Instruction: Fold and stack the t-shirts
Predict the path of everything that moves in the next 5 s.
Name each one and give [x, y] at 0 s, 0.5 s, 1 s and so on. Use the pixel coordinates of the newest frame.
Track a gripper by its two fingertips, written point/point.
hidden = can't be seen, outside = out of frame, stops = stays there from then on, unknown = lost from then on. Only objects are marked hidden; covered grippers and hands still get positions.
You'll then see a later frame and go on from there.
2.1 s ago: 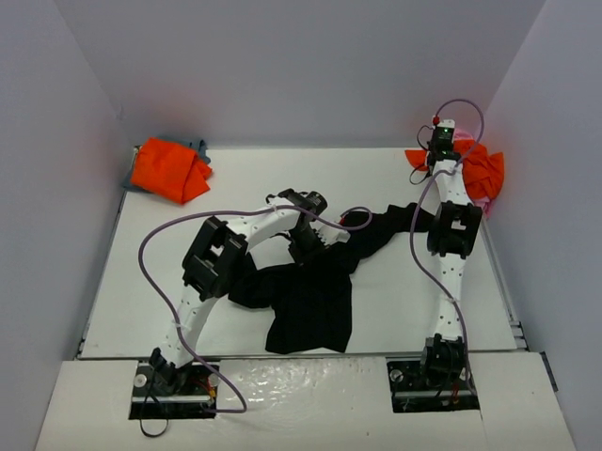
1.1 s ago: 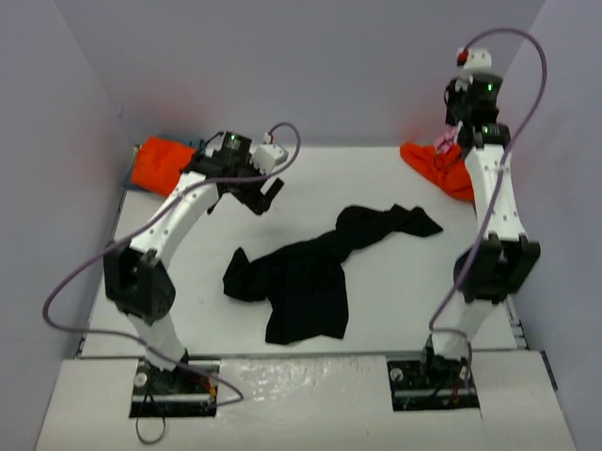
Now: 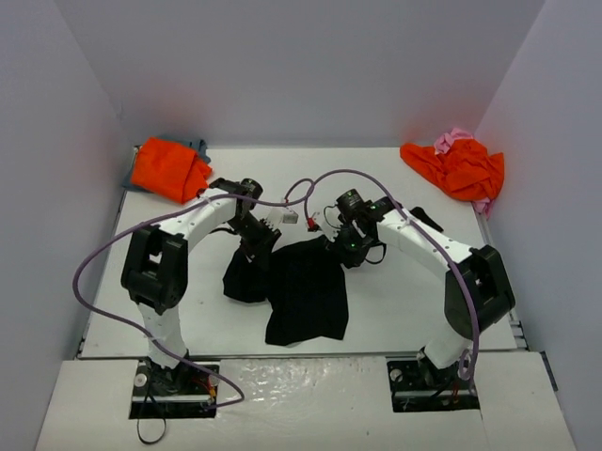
robot's left gripper: [267, 271]/[268, 271] [269, 277]/[270, 278] [269, 272]/[270, 273] [269, 268]/[270, 268] [243, 209]/[244, 210] [228, 210]/[229, 210] [239, 184]/[259, 194] [246, 200]/[267, 216] [268, 238]/[278, 249] [283, 262]/[291, 280] [299, 300]/[299, 301]
robot's right gripper: [346, 268]/[347, 266] [343, 277]/[344, 275] [334, 301]/[334, 299] [329, 305]/[329, 304] [336, 311]/[336, 309] [340, 309]/[340, 308] [329, 264]/[330, 258] [389, 210]/[390, 208] [398, 224]/[399, 222] [422, 216]/[424, 215] [427, 214]/[429, 213]

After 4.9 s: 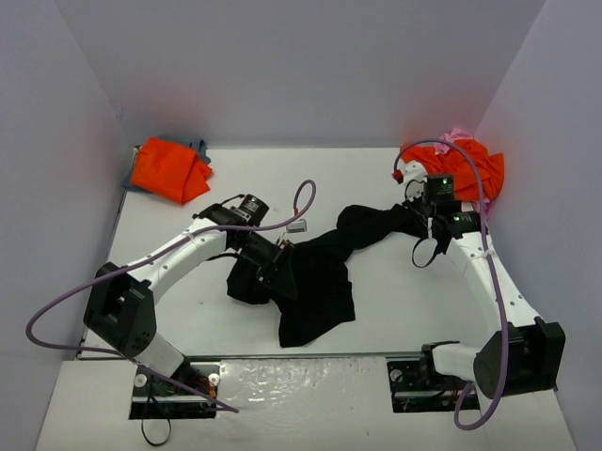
black t-shirt: [318, 271] [318, 271] [318, 271] [318, 271] [318, 271] [318, 271] [318, 269] [319, 267] [319, 261] [318, 253] [318, 244]
robot's left gripper: [297, 297]/[297, 298] [298, 311]/[301, 339] [291, 294]/[294, 329] [308, 285]/[312, 321] [311, 306]/[312, 343] [314, 328]/[313, 364] [314, 316]/[313, 352] [316, 309]/[317, 324] [309, 299]/[310, 301] [301, 221]/[303, 223] [294, 225]/[295, 227]
robot's right gripper: [426, 214]/[428, 213] [430, 214]/[431, 213] [433, 215]/[435, 214] [437, 214]/[439, 213] [440, 220]/[441, 219] [444, 222]/[446, 221] [445, 224]/[447, 223] [443, 224]/[445, 223] [440, 226]/[442, 225] [404, 239]/[406, 238] [393, 238]/[394, 237]

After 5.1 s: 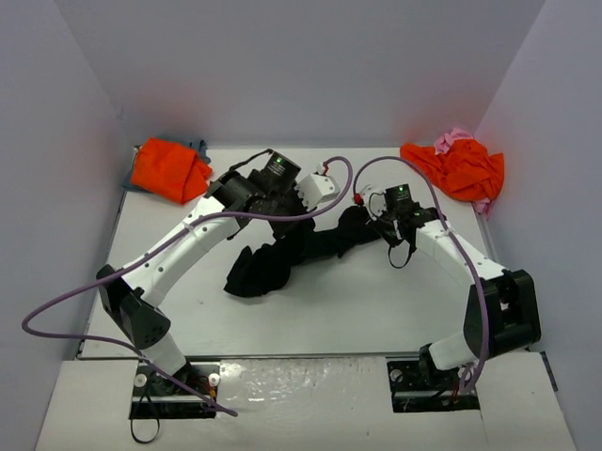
black t-shirt: [318, 242] [318, 245] [318, 249] [318, 251] [318, 251] [318, 251] [318, 251] [318, 251] [318, 251] [318, 251] [302, 238]
robot's left gripper: [295, 225]/[296, 228] [289, 224]/[290, 226] [287, 222]/[288, 223] [289, 225]/[294, 233] [264, 213]/[269, 216] [289, 234]/[295, 240] [283, 235]/[289, 242] [283, 235]/[291, 242] [280, 230]/[288, 238] [282, 235]/[290, 242] [284, 227]/[285, 228]
robot's right gripper: [388, 236]/[389, 235] [372, 232]/[383, 218] [375, 231]/[385, 220] [374, 232]/[385, 219] [371, 232]/[383, 218] [375, 232]/[387, 218] [377, 233]/[388, 219] [378, 234]/[390, 220] [378, 235]/[390, 221] [378, 234]/[391, 220] [386, 229]/[396, 219]

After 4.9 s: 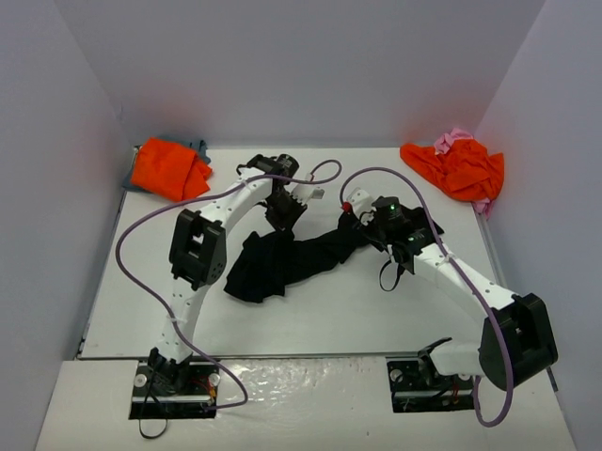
black t-shirt: [318, 251] [257, 205] [206, 214] [259, 260] [331, 270] [254, 256] [229, 241] [227, 240] [226, 246] [238, 243] [285, 208]
robot's left gripper: [285, 239]/[286, 239] [237, 133]/[239, 134] [211, 137]/[213, 138] [308, 220]/[309, 222] [296, 184]/[296, 187] [189, 130]/[191, 131] [193, 128]/[195, 129] [197, 129]/[199, 130] [203, 138]/[204, 138] [205, 148]/[207, 149] [179, 134]/[181, 135]
robot's right gripper: [380, 232]/[392, 219] [384, 237]/[399, 222] [371, 252]/[390, 230] [373, 251]/[383, 237] [377, 248]/[387, 236] [386, 243]/[396, 231] [359, 214]/[374, 197] [311, 233]/[319, 216] [271, 275]/[273, 255] [278, 258]/[278, 256] [370, 165]/[372, 163]

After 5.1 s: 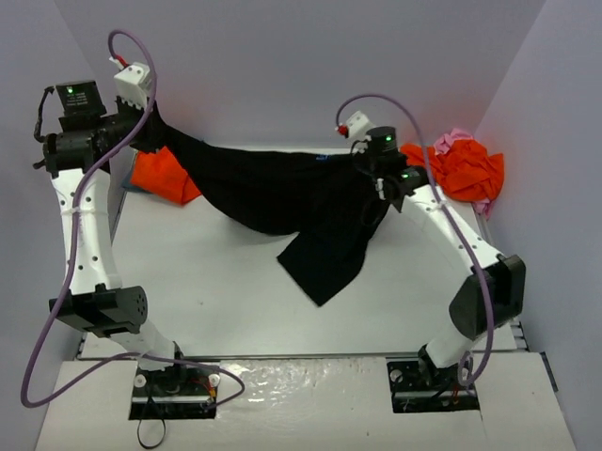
black t-shirt: [292, 203] [278, 205] [274, 215] [270, 207] [286, 205] [285, 207] [283, 204] [283, 204] [287, 206] [288, 200] [285, 189]
robot's left gripper: [175, 133]/[177, 134] [158, 131]/[160, 132] [164, 141]/[166, 143] [176, 94]/[177, 94] [195, 136]/[196, 136] [199, 137]/[200, 137] [203, 139]/[204, 139] [203, 142]/[204, 142] [203, 143]/[204, 143] [202, 141]/[203, 141] [194, 143]/[195, 144]
robot's right gripper: [386, 156]/[388, 154] [413, 153]/[415, 151] [423, 138]/[426, 137] [377, 122]/[379, 121] [357, 168]/[379, 149] [360, 197]/[372, 180] [334, 221]/[341, 201] [334, 220]/[340, 202] [355, 211]/[360, 200] [356, 206]/[357, 205] [399, 143]/[400, 141]

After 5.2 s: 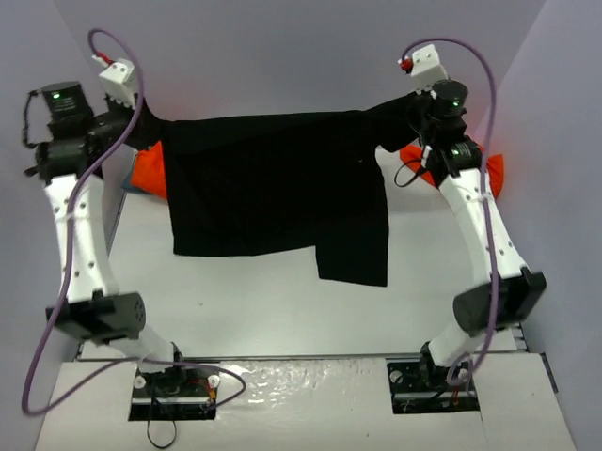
black t-shirt: [284, 183] [281, 196] [279, 209] [289, 214] [303, 218] [293, 248] [305, 219] [285, 215] [277, 213] [271, 214] [266, 218]
robot's left gripper: [169, 125]/[171, 125] [127, 129]/[130, 131] [91, 131]/[95, 133] [113, 97]/[116, 99] [99, 169]/[104, 172] [96, 168]/[101, 172] [113, 22]/[115, 23] [191, 108]/[193, 108] [206, 143]/[207, 143] [181, 156]/[182, 156] [176, 151]/[177, 151]
robot's right gripper: [443, 92]/[446, 91] [490, 65]/[494, 64] [564, 30]/[570, 29] [556, 31]/[561, 30] [594, 37]/[600, 36] outside outside [373, 115]/[374, 114] [364, 131]/[365, 130] [322, 184]/[323, 183] [319, 207]/[339, 183]

